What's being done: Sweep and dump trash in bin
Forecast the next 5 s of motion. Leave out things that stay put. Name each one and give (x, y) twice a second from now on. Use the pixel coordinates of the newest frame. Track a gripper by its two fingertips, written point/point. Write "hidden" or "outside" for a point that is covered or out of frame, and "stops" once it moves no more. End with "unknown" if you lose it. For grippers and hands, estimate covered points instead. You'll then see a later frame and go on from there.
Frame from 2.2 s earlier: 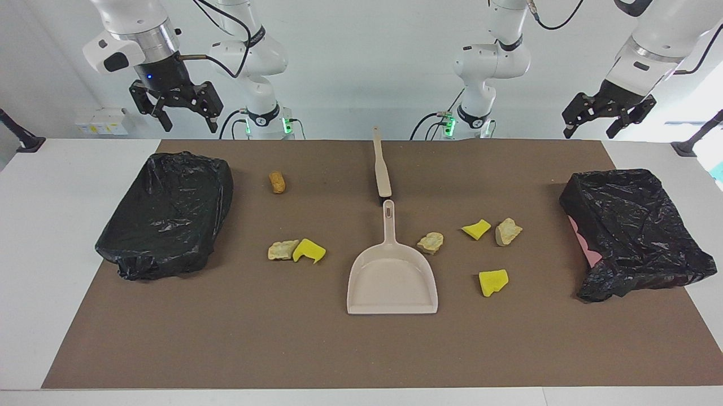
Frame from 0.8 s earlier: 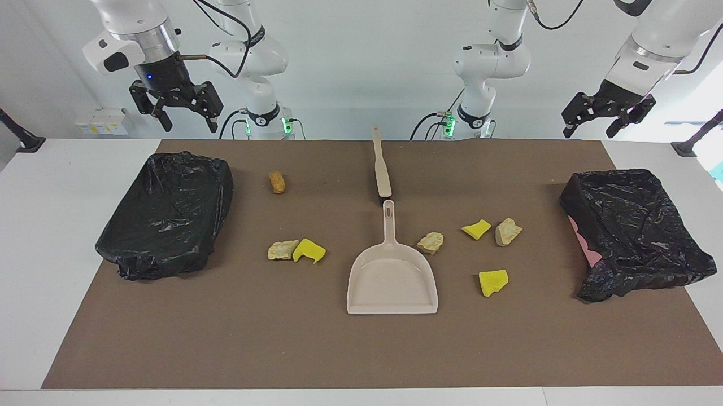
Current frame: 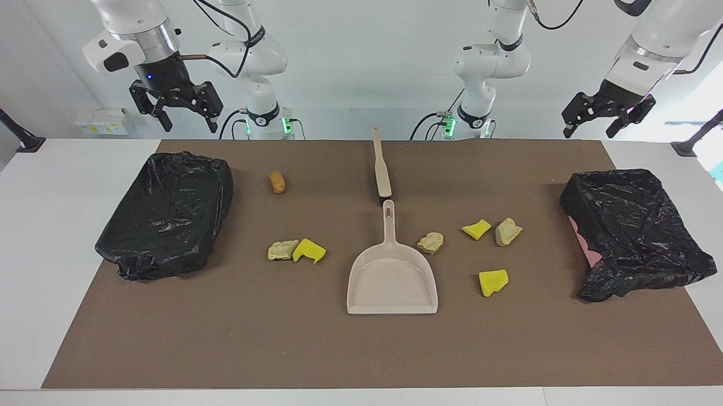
beige hand brush: (382, 171) (382, 171) (382, 171) (382, 171) (382, 171) (382, 171) (382, 171) (387, 171) (417, 176) (473, 193) (523, 203)
robot's left gripper: (569, 134)/(609, 134) (566, 134)/(606, 134) (478, 136)/(516, 138) (408, 138)/(440, 141) (376, 143)/(405, 144) (365, 147)/(391, 149) (366, 152)/(391, 152) (376, 154)/(383, 155) (404, 151)/(412, 150) (457, 173)/(466, 171) (508, 184)/(515, 181)
robot's right gripper: (171, 128)/(213, 130) (171, 128)/(213, 130) (171, 128)/(213, 130) (171, 128)/(213, 130) (171, 128)/(213, 130) (172, 127)/(214, 129) (180, 129)/(220, 130) (204, 133)/(246, 131) (231, 147)/(272, 144) (286, 182)/(323, 178) (351, 210)/(384, 207)

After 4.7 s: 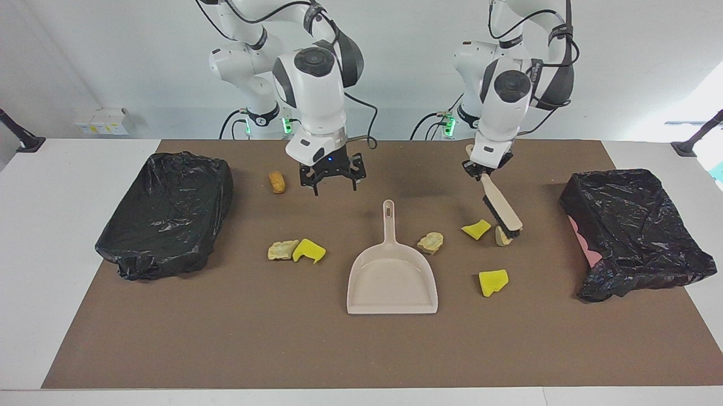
beige dustpan: (391, 272) (391, 272) (391, 272) (392, 275) (376, 276) (363, 276) (376, 267) (383, 263) (383, 263) (379, 260) (371, 259)
beige hand brush: (498, 200) (535, 205) (512, 211) (487, 218) (478, 228) (497, 247) (520, 256) (511, 255) (504, 251) (491, 244) (485, 239)
yellow and green sponge wedge: (477, 230) (477, 230) (476, 230) (459, 228) (452, 229) stops
large yellow sponge piece: (493, 282) (493, 282) (493, 282) (493, 282) (493, 282) (493, 282) (493, 282) (487, 282) (483, 280) (466, 274) (457, 272)
pale bread wedge: (507, 232) (507, 232) (500, 232) (472, 238) (457, 246) stops
robot's left gripper: (480, 179)/(488, 177) (516, 187)/(523, 184) (493, 193)/(501, 191) (467, 201)/(475, 199) (457, 204)/(464, 203) (479, 224)/(487, 223) (520, 231)/(529, 232) (503, 232)/(511, 233) (501, 228)/(509, 229) (496, 219)/(504, 221) (488, 216)/(496, 219)
robot's right gripper: (320, 195)/(355, 190) (371, 216)/(402, 212) (381, 221)/(403, 218) (386, 222)/(397, 221) (353, 221)/(365, 219) (330, 227)/(340, 222) (321, 246)/(326, 237) (325, 252)/(331, 236) (333, 252)/(336, 242) (331, 255)/(332, 246) (319, 260)/(320, 251)

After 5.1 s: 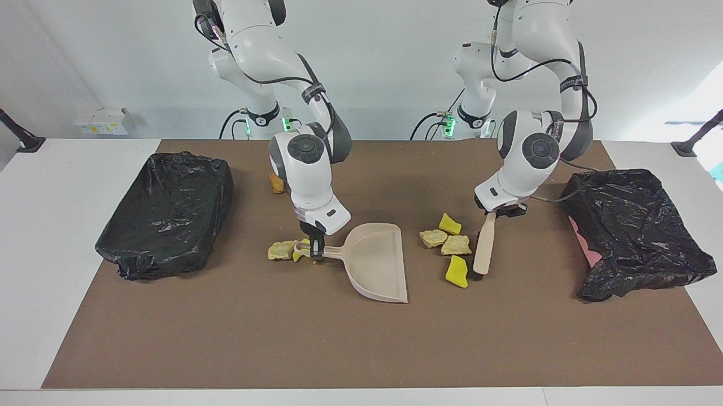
beige hand brush: (485, 238) (481, 227) (464, 225) (425, 231) (402, 236) (429, 246) (462, 253) (418, 242) (410, 240) (438, 243) (432, 221)
yellow and green sponge wedge: (450, 224) (450, 224) (442, 223) (409, 227) (381, 228) (394, 241) (395, 241) (395, 241) (386, 240) (386, 240) (374, 239)
large yellow sponge piece: (456, 272) (456, 272) (456, 272) (440, 276) (435, 277) (435, 277) (435, 277) (401, 274) (389, 276) (388, 276) (374, 276)
pale bread wedge: (455, 246) (455, 246) (446, 247) (409, 256) (378, 262) (374, 261) (374, 261) (374, 261) (364, 258) (363, 259) (350, 258)
bread piece with brown crust: (434, 238) (434, 238) (426, 235) (396, 235) (373, 243) (371, 244) (371, 244) (371, 244) (366, 241) (366, 242) (353, 241)
robot's left gripper: (488, 214)/(496, 216) (477, 202)/(485, 203) (449, 204)/(456, 204) (411, 209)/(419, 208) (385, 213)/(393, 214) (420, 224)/(428, 223) (446, 229)/(454, 229) (412, 219)/(420, 219) (404, 216)/(412, 217) (436, 224)/(444, 224) (417, 194)/(425, 193)

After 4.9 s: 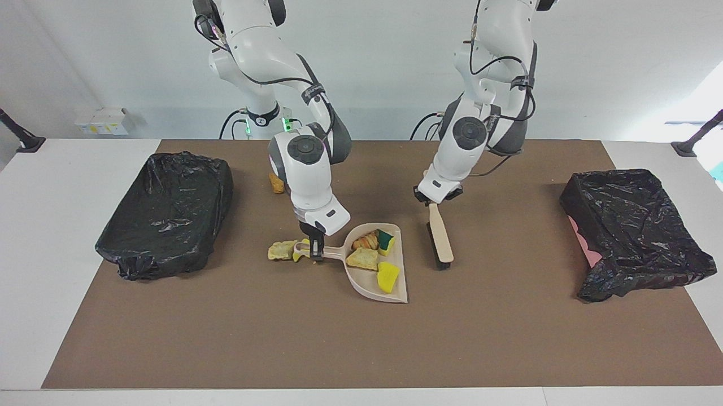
beige dustpan: (368, 261) (326, 256) (271, 238) (191, 192) (151, 170) (145, 169) (142, 168) (135, 160) (169, 169) (227, 212) (291, 255)
beige hand brush: (438, 230) (418, 199) (404, 179) stops
yellow and green sponge wedge: (385, 240) (347, 236) (297, 219) (219, 175) (179, 156) (175, 159) (191, 169) (205, 176) hidden (206, 177) (206, 177)
large yellow sponge piece: (387, 276) (341, 274) (284, 257) (205, 211) (169, 187) (166, 189) (178, 201) (185, 213) stops
pale bread wedge: (363, 259) (319, 253) (263, 235) (184, 190) (147, 169) (146, 169) (170, 181) (190, 194) hidden (188, 197) (188, 197)
bread piece with brown crust: (365, 242) (326, 236) (274, 217) (196, 174) (157, 155) (154, 156) (174, 170) (193, 182) hidden (192, 182) (192, 182)
robot's left gripper: (428, 205)/(435, 205) (403, 174)/(410, 173) (392, 161)/(399, 160) (393, 170)/(412, 168) (417, 194)/(444, 191) (461, 218)/(492, 216) (507, 210)/(540, 210) (534, 194)/(568, 196) (548, 174)/(585, 175) (552, 168)/(590, 169) (552, 164)/(590, 165)
robot's right gripper: (319, 261)/(320, 251) (300, 261)/(302, 252) (203, 231)/(208, 221) (123, 188)/(127, 178) (79, 165)/(83, 157) (76, 164)/(77, 155) (99, 158)/(100, 149) (79, 131)/(80, 122) (105, 131)/(110, 124) (173, 170)/(182, 164) (249, 202)/(261, 197)

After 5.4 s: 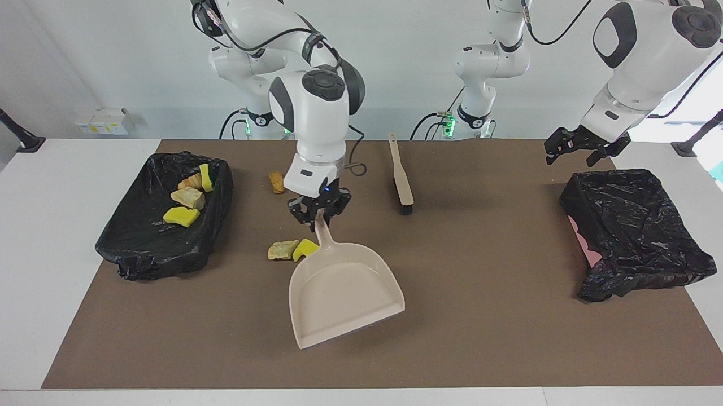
beige dustpan: (341, 289) (402, 299) (422, 298) (425, 298) (425, 298) (425, 298) (425, 298) (425, 298) (425, 298) (423, 298) (451, 300)
beige hand brush: (401, 180) (401, 180) (401, 180) (401, 180) (401, 180) (401, 180) (401, 180) (401, 180) (401, 178) (393, 167) (343, 156)
robot's left gripper: (551, 161)/(589, 163) (549, 161)/(587, 163) (547, 161)/(584, 162) (543, 161)/(579, 162) (538, 179)/(574, 181) (492, 206)/(526, 207) (442, 227)/(475, 225) (411, 235)/(443, 233) (390, 247)/(421, 243) (402, 250)/(415, 248) (423, 256)/(433, 254)
robot's right gripper: (318, 231)/(330, 228) (384, 244)/(396, 242) (404, 246)/(414, 244) (386, 233)/(412, 230) (382, 159)/(413, 153) (382, 140)/(408, 133) (383, 147)/(404, 141) (385, 146)/(401, 142) (388, 145)/(396, 143) (384, 135)/(392, 135) (346, 112)/(354, 115)

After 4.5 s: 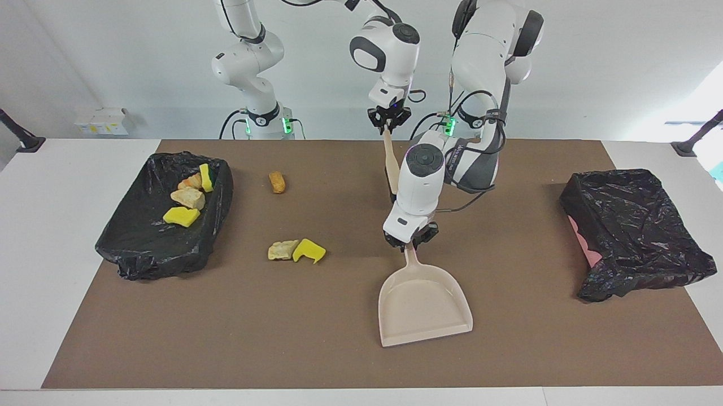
beige dustpan: (423, 298) (453, 301) (486, 299) (490, 295) (466, 288) (446, 261) (428, 238) (414, 221) (412, 222) stops
beige hand brush: (392, 166) (338, 155) (292, 149) (273, 157) (274, 176) (284, 215) (316, 216) (351, 207) (368, 193) (339, 214) (333, 234)
orange-brown nugget: (277, 182) (277, 182) (277, 182) (278, 182) (286, 187) (313, 205) (338, 210) (363, 212) (383, 207) stops
pale oblong bread piece: (282, 250) (282, 250) (282, 250) (282, 250) (282, 250) (282, 250) (316, 250) (350, 248) (366, 239) stops
notched yellow sponge piece: (308, 250) (308, 250) (308, 250) (308, 250) (308, 250) (308, 250) (341, 247) (375, 245) (398, 246) stops
robot's left gripper: (403, 250)/(414, 248) (426, 256)/(437, 254) (466, 245)/(477, 244) (492, 242)/(504, 244) (492, 237)/(502, 244) (493, 231)/(500, 241) (464, 212)/(467, 221) (456, 204)/(459, 212) (450, 205)/(454, 213) stops
robot's right gripper: (381, 133)/(389, 133) (342, 112)/(349, 115) (307, 116)/(314, 121) (293, 125)/(299, 129) (295, 141)/(302, 145) (307, 181)/(314, 184) (326, 195)/(333, 198) (362, 177)/(370, 178) (380, 155)/(387, 155) (335, 176)/(344, 176) (327, 197)/(335, 196)

